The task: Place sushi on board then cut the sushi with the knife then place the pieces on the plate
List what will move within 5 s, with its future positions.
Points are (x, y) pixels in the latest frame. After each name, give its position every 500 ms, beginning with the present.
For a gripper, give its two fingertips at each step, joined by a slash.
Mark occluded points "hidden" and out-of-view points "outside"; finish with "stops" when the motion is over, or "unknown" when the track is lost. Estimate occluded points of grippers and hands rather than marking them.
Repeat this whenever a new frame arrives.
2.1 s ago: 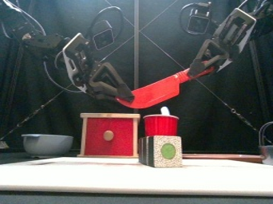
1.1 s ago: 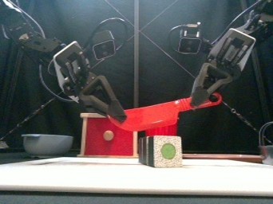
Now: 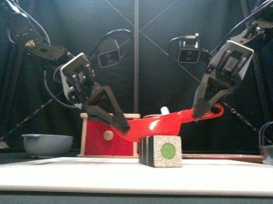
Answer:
red plastic knife: (164, 124) (166, 137) (166, 148) (165, 140) (166, 115) (168, 118) (168, 122) (169, 133) (170, 146) (172, 140) (170, 117)
robot's left gripper: (118, 116)/(118, 112) (118, 126)/(119, 123) (118, 133)/(118, 131) (120, 130)/(120, 128) (122, 99)/(121, 95) (120, 106)/(119, 101) (119, 111)/(119, 106) (119, 118)/(118, 114) (116, 131)/(116, 128) (116, 129)/(116, 125) (120, 102)/(119, 96)
robot's right gripper: (197, 105)/(194, 110) (201, 123)/(199, 127) (200, 136)/(198, 139) (196, 131)/(194, 134) (194, 97)/(192, 103) (199, 98)/(197, 105) (201, 104)/(199, 110) (204, 114)/(201, 119) (210, 132)/(207, 136) (213, 129)/(210, 134) (202, 94)/(199, 101)

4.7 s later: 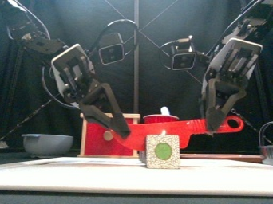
red plastic knife: (172, 134) (168, 107) (171, 113) (174, 115) (177, 118) (179, 121) (178, 121) (176, 122) (175, 120) (174, 115) (175, 115)
robot's left gripper: (119, 120)/(118, 116) (120, 97)/(118, 91) (116, 100)/(114, 94) (116, 104)/(114, 97) (115, 102)/(113, 96) (116, 105)/(114, 99) (118, 107)/(117, 101) (121, 106)/(119, 101) (120, 106)/(119, 101) (121, 101)/(119, 96) (120, 101)/(118, 96)
robot's right gripper: (209, 117)/(205, 123) (202, 89)/(198, 96) (211, 92)/(206, 100) (216, 99)/(211, 108) (217, 98)/(213, 107) (217, 105)/(212, 113) (215, 106)/(210, 114) (211, 105)/(207, 113) (211, 103)/(206, 110) (210, 96)/(205, 105) (211, 96)/(207, 105)

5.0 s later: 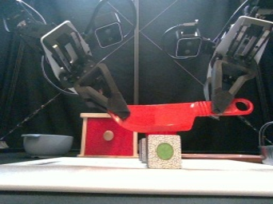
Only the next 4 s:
red plastic knife: (175, 115) (176, 120) (178, 130) (178, 143) (180, 129) (183, 108) (184, 81) (193, 71) (199, 74)
robot's left gripper: (120, 101)/(118, 96) (120, 105)/(118, 99) (119, 112)/(117, 107) (115, 126)/(113, 121) (111, 123)/(109, 117) (119, 95)/(117, 88) (131, 76)/(129, 63) (134, 66)/(134, 48) (124, 59)/(121, 41)
robot's right gripper: (211, 96)/(207, 105) (212, 101)/(208, 109) (214, 109)/(210, 117) (226, 126)/(221, 133) (235, 121)/(229, 129) (223, 96)/(216, 105) (212, 72)/(207, 82) (219, 62)/(215, 70) (228, 63)/(225, 71)

